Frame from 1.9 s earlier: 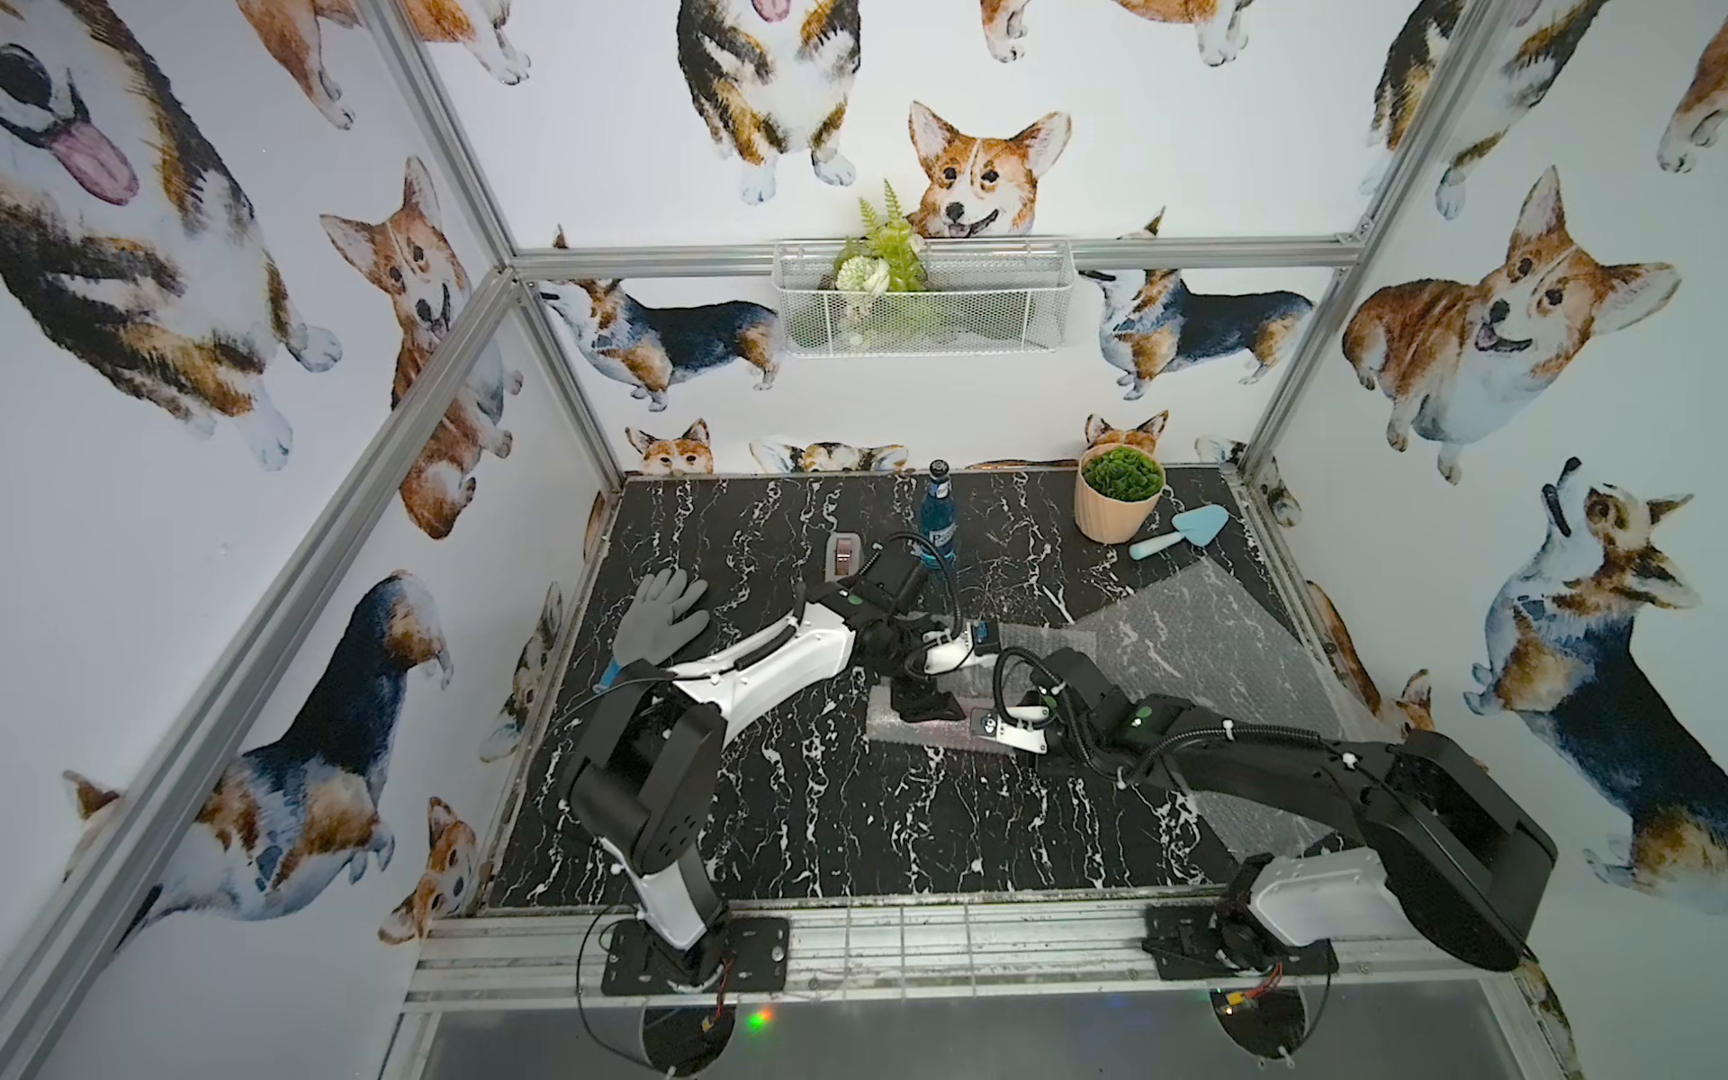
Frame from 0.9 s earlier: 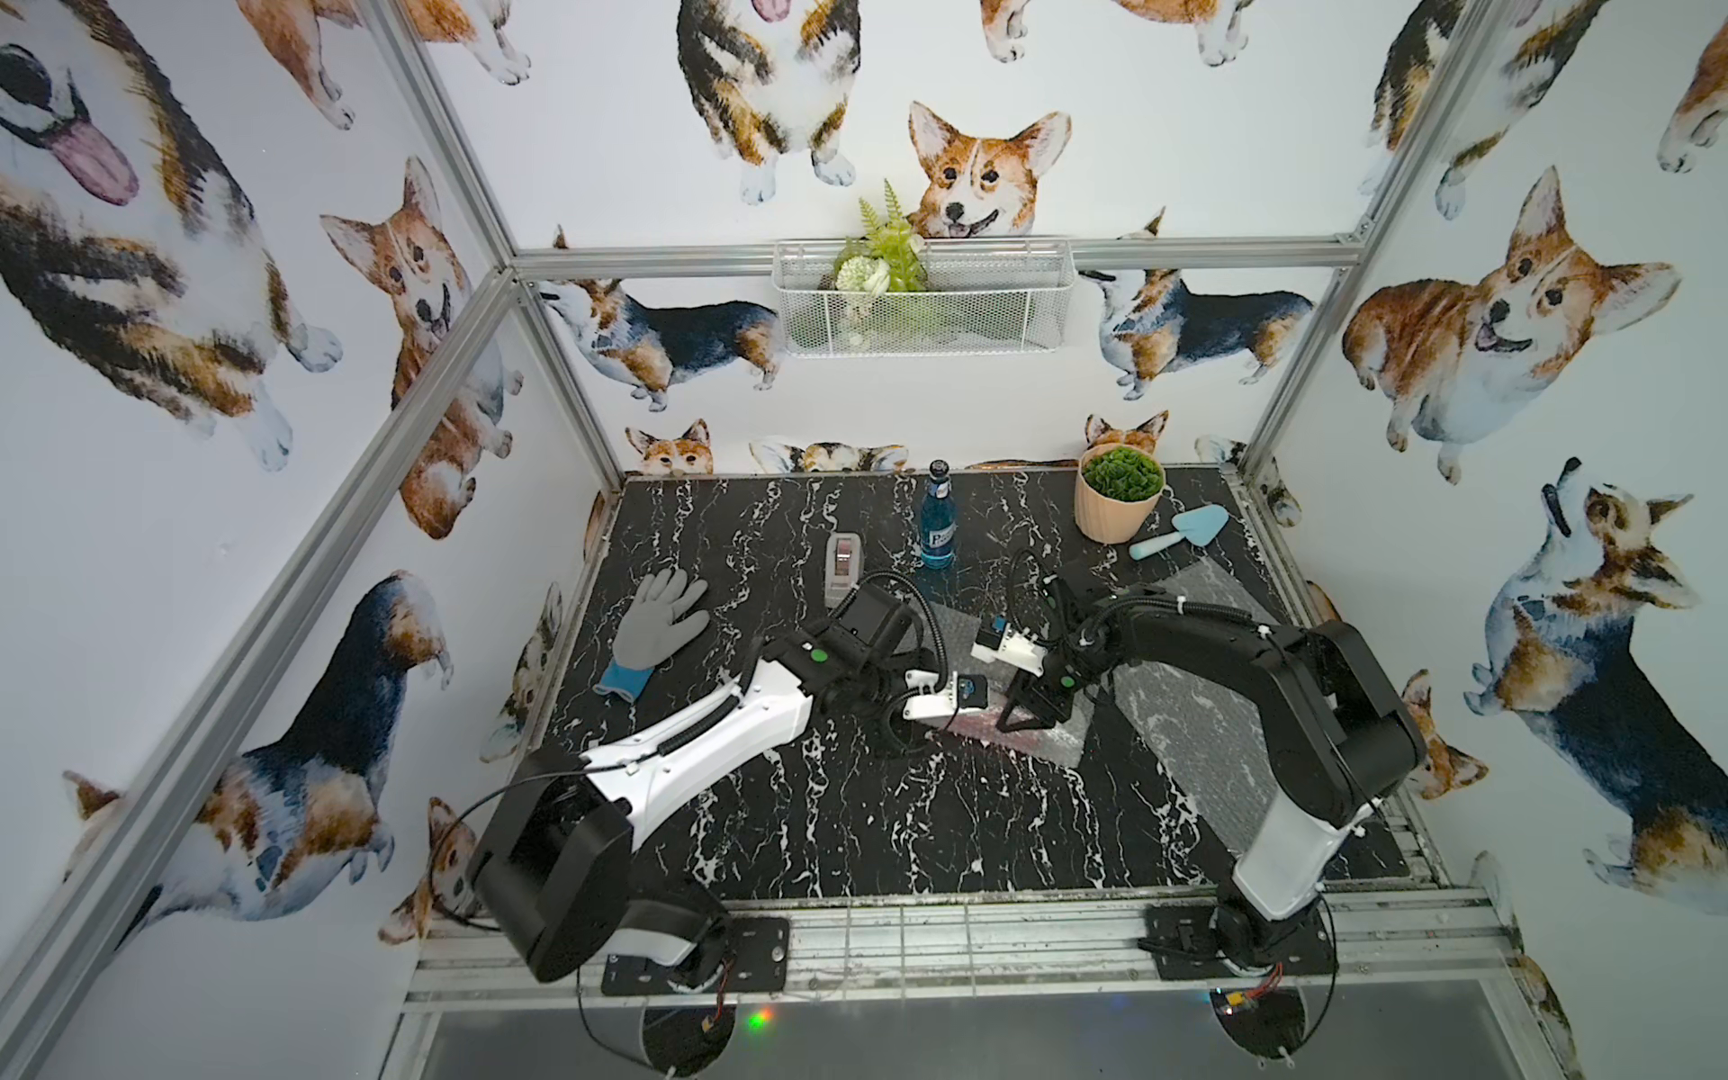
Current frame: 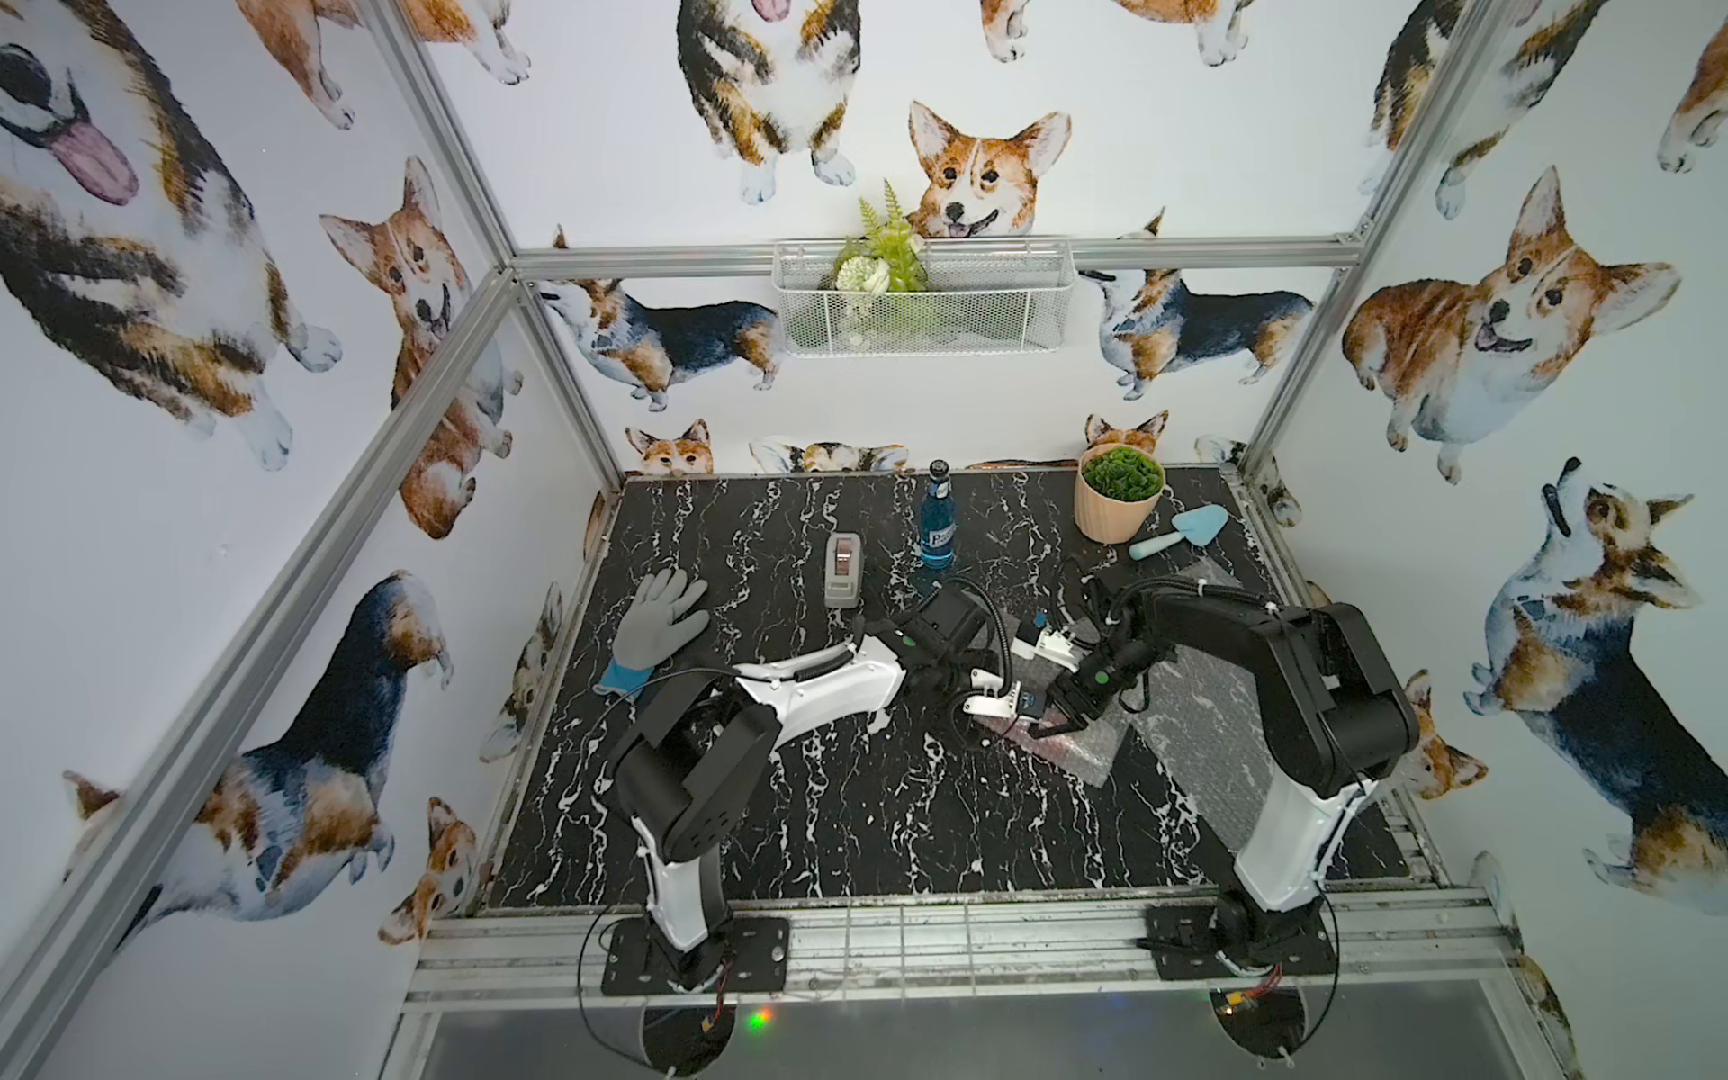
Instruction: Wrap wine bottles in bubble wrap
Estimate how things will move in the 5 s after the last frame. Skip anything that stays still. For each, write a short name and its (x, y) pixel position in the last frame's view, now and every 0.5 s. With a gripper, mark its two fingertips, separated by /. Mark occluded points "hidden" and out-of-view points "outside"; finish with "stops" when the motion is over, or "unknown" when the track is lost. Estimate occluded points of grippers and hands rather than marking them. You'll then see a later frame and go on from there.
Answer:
red wine bottle: (1023, 729) (1026, 729) (1005, 742) (983, 756) (972, 763) (969, 763) (969, 759) (987, 742) (995, 741) (978, 753) (953, 767)
clear bubble wrap sheet: (1034, 697) (1040, 697) (1010, 713) (981, 730) (966, 736) (965, 734) (966, 732) (986, 724) (993, 732) (975, 747) (948, 759)
left gripper: (991, 740)/(999, 721) (1004, 740)/(1012, 721) (986, 757)/(996, 737) (968, 774)/(979, 752) (960, 780)/(973, 760) (957, 773)/(973, 755) (954, 759)/(970, 742) (948, 724)/(955, 706) (934, 703)/(940, 685) (907, 696)/(917, 677) (875, 691)/(888, 667)
right gripper: (1029, 734)/(1042, 721) (1026, 734)/(1040, 721) (1056, 761)/(1068, 743) (1087, 788)/(1096, 766) (1043, 798)/(1050, 776) (990, 790)/(997, 771) (982, 775)/(992, 756) (1002, 763)/(1016, 744) (1004, 760)/(1017, 743) (986, 772)/(997, 755) (964, 788)/(975, 772)

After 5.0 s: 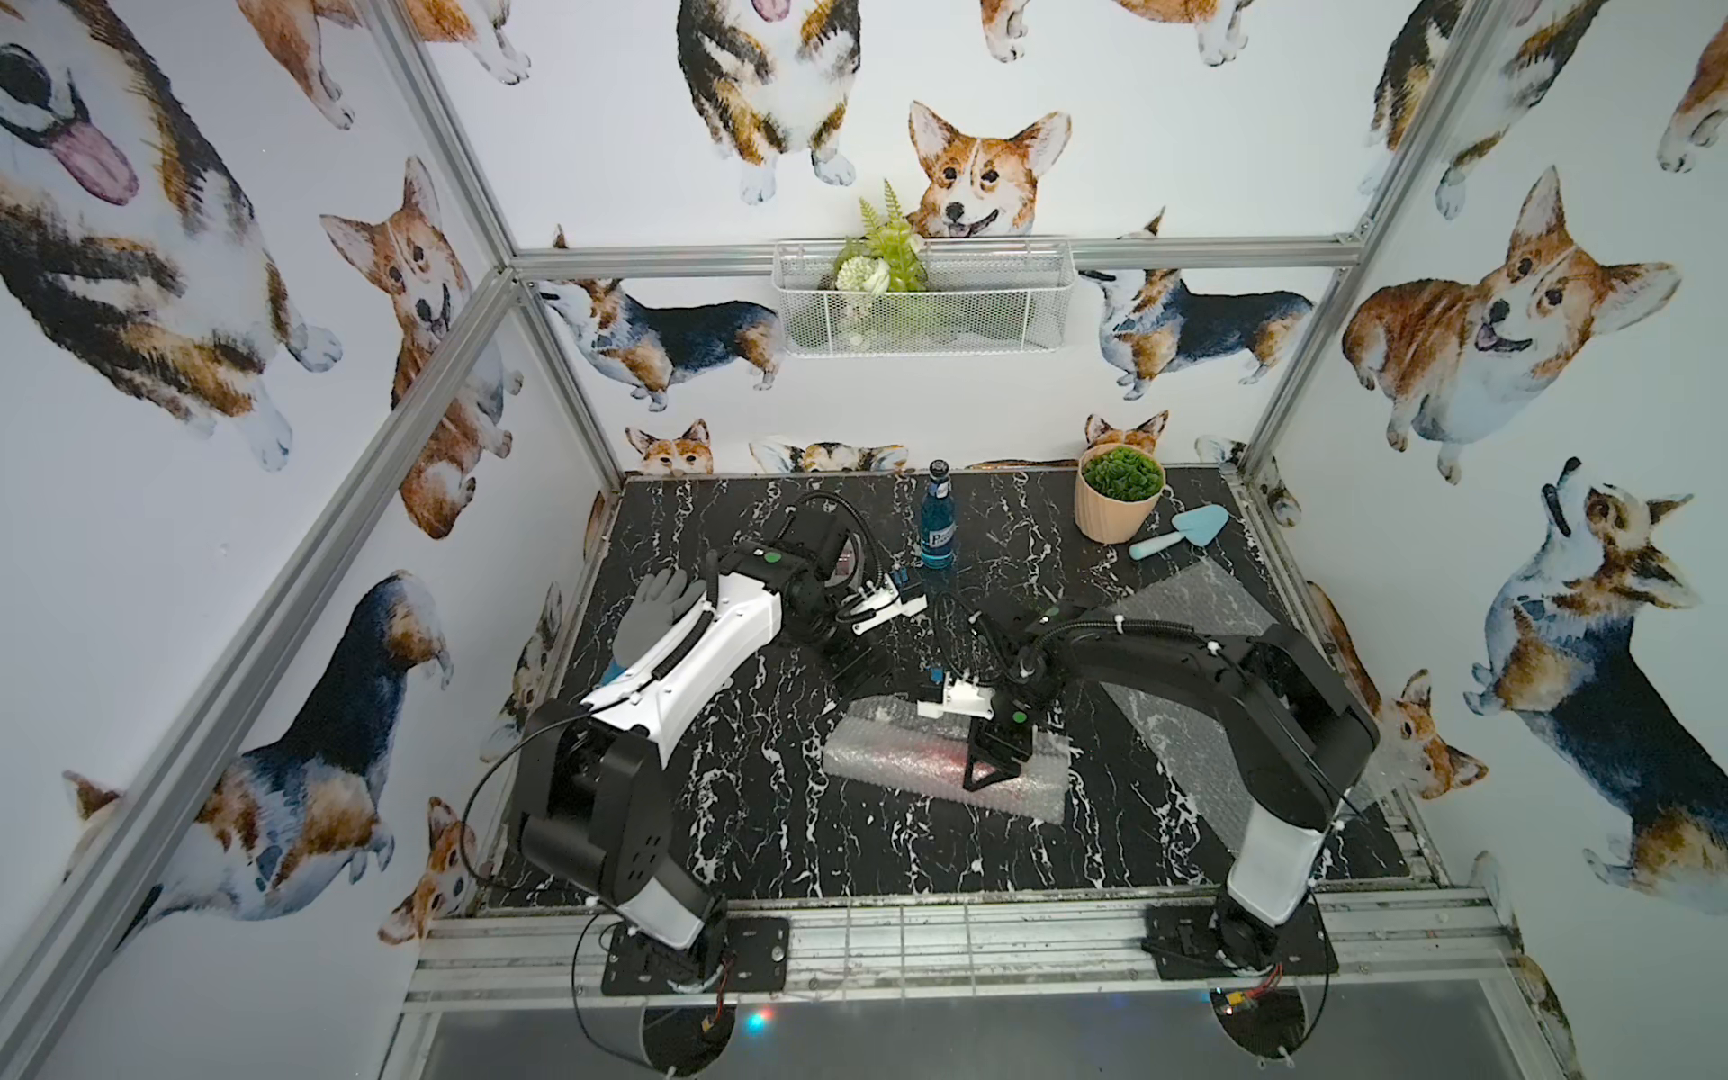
grey tape dispenser: (842, 570) (842, 570) (842, 570) (842, 570) (843, 570) (846, 570) (848, 577) (857, 598) (869, 618) stops
left gripper: (875, 691)/(888, 667) (870, 698)/(887, 678) (838, 662)/(855, 627) (817, 609)/(828, 577) (807, 565)/(818, 542) (821, 558)/(832, 537) (827, 562)/(840, 543) (834, 588)/(848, 568) (845, 613)/(859, 591) stops
right gripper: (964, 788)/(975, 772) (982, 761)/(992, 743) (1019, 693)/(1017, 666) (996, 676)/(996, 644) (938, 660)/(935, 622) (930, 654)/(928, 616) (926, 651)/(923, 613) (908, 646)/(911, 615) (880, 637)/(890, 617) (866, 626)/(877, 613) (862, 622)/(873, 611)

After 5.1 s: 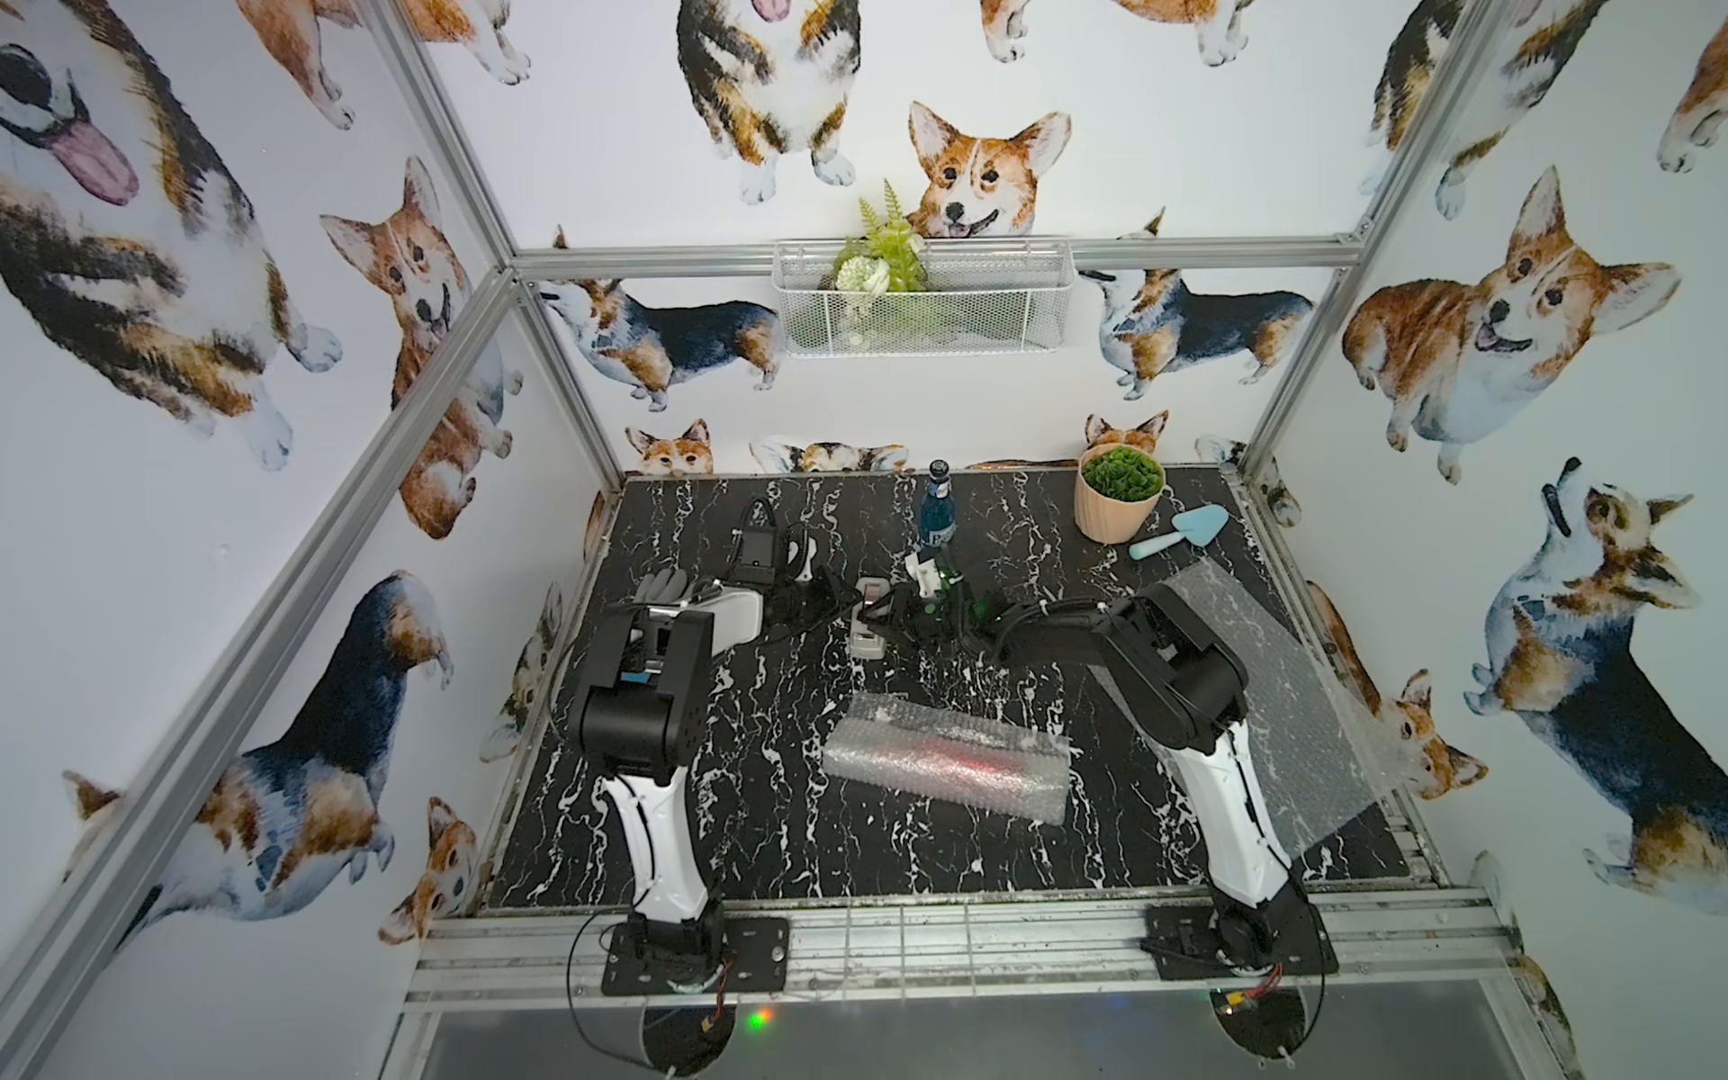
left gripper: (845, 613)/(859, 591) (850, 610)/(863, 590) (854, 607)/(867, 589) (856, 605)/(869, 589) (856, 605)/(869, 589) (856, 605)/(869, 589) (856, 605)/(870, 589) (861, 601)/(874, 585) (853, 551)/(861, 526) (879, 639)/(894, 614) (905, 728)/(928, 701)
right gripper: (861, 621)/(872, 610) (866, 619)/(875, 610) (870, 623)/(878, 615) (871, 646)/(879, 638) (867, 663)/(875, 655) (870, 670)/(878, 662) (874, 673)/(882, 665) (897, 685)/(905, 677) (948, 640)/(956, 632) stops

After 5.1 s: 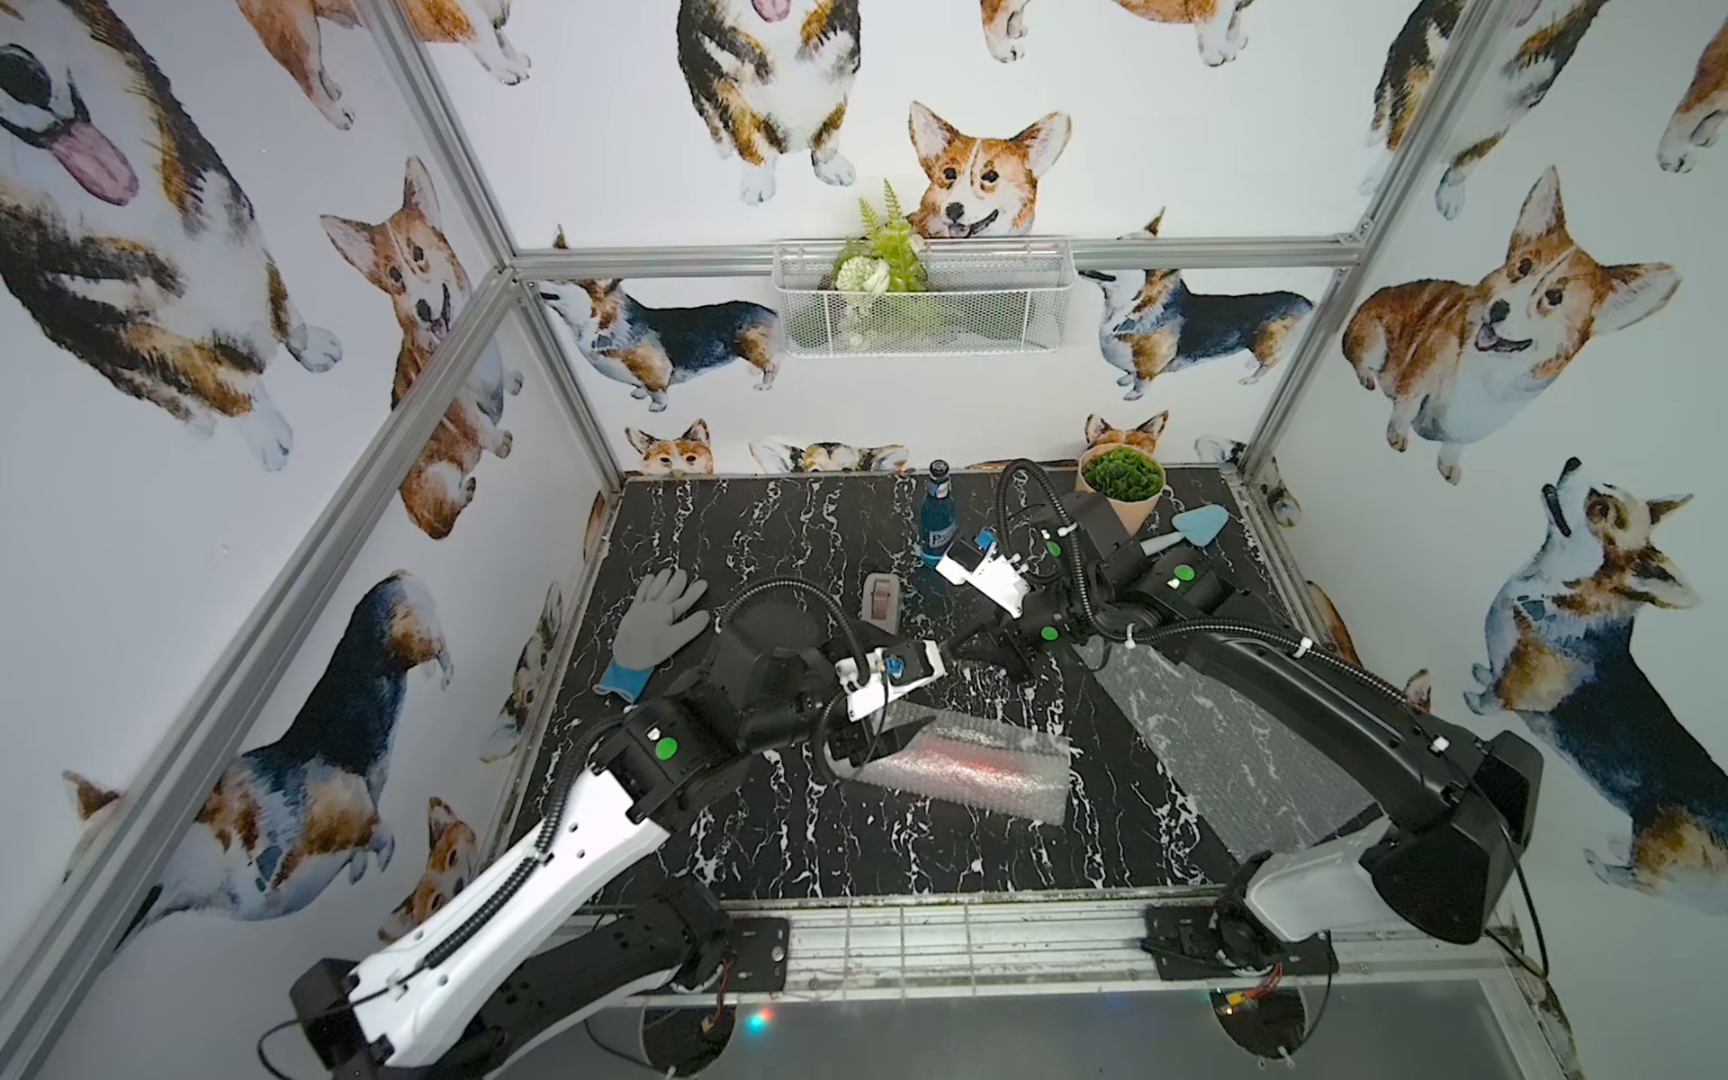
left gripper: (910, 745)/(934, 718) (919, 738)/(938, 714) (928, 731)/(941, 709) (912, 724)/(923, 704) (870, 721)/(882, 704) (847, 716)/(861, 700) stops
right gripper: (950, 651)/(959, 643) (957, 655)/(965, 647) (964, 660)/(972, 652) (986, 672)/(994, 664) (995, 681)/(1003, 673) (966, 706)/(974, 698) (948, 724)/(956, 715) (943, 731)/(951, 723) (935, 737)/(943, 729) (934, 744)/(942, 735) (939, 760)/(947, 752)

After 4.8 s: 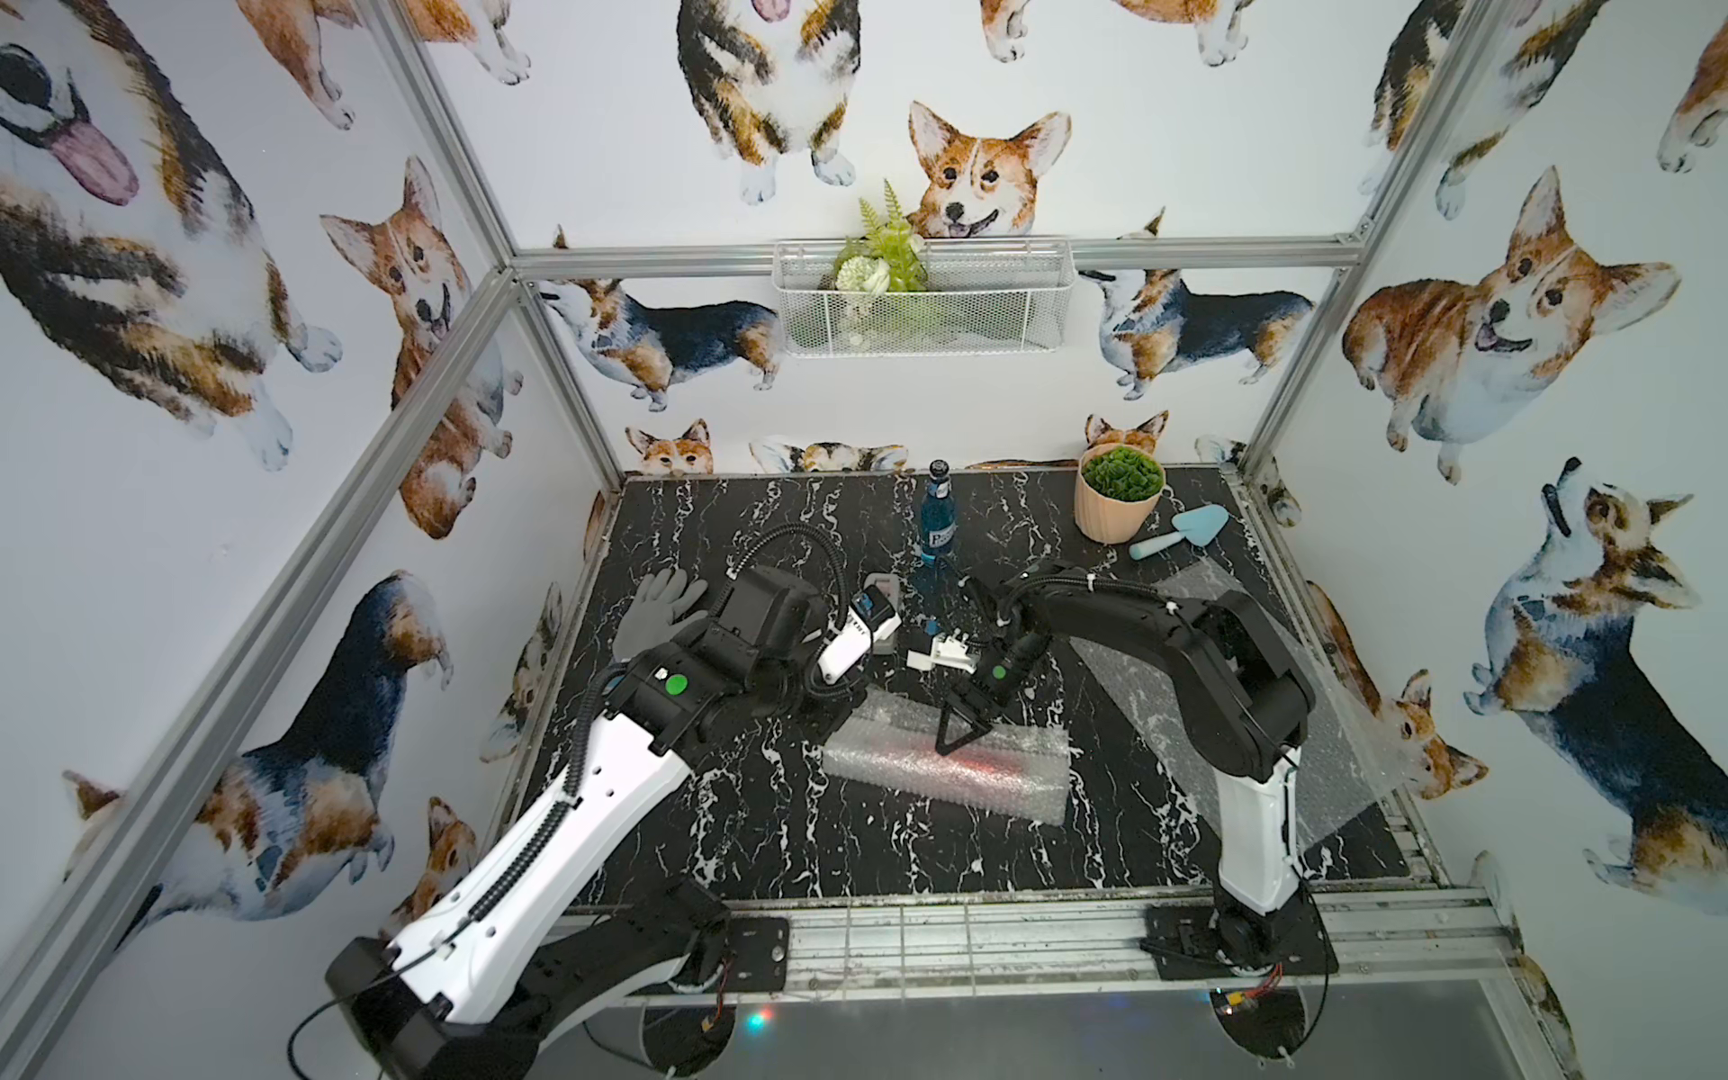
left gripper: (848, 713)/(861, 697) (842, 713)/(856, 697) (817, 717)/(837, 690) (806, 708)/(828, 679) (816, 718)/(837, 697) (874, 749)/(892, 730) (892, 754)/(908, 735) (897, 759)/(913, 740) (901, 760)/(915, 740) (907, 761)/(917, 742) (913, 768)/(922, 749)
right gripper: (937, 753)/(945, 745) (942, 769)/(950, 761) (940, 778)/(950, 766) (938, 782)/(950, 769) (942, 794)/(953, 775) (947, 803)/(957, 784) (957, 808)/(966, 789) (965, 811)/(973, 792) (970, 815)/(978, 795) stops

